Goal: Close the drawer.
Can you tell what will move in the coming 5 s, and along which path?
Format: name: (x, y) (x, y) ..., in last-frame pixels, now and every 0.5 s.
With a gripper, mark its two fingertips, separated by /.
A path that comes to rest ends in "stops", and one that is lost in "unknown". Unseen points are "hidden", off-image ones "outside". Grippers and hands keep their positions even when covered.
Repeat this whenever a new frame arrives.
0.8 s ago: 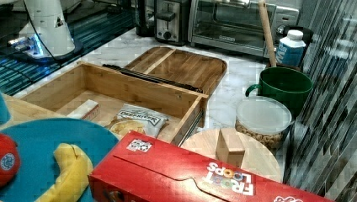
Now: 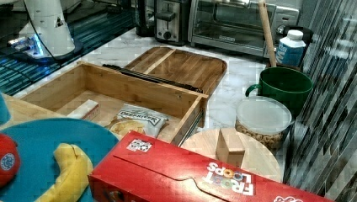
wooden drawer with black handle: (114, 109) (114, 109) (114, 109) (114, 109) (114, 109) (114, 109) (113, 110) (110, 112) (105, 118) (90, 131) (78, 142)
robot gripper: outside outside (173, 12)/(176, 12) (175, 24)/(179, 25) (144, 36)/(195, 49) (146, 60)/(166, 65) (144, 75)/(147, 76) (138, 79)/(141, 80) (133, 85)/(138, 86) (127, 97)/(132, 98) (121, 106)/(126, 108)

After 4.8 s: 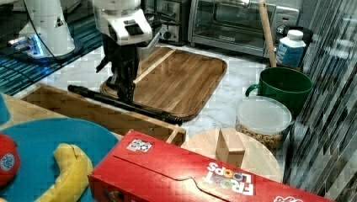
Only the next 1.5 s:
wooden drawer with black handle: (81, 139) (73, 146) (64, 154) (55, 161)
robot gripper: (123, 104)/(128, 105) (117, 110)/(123, 112) (111, 117)/(117, 119) (106, 124)/(112, 125)

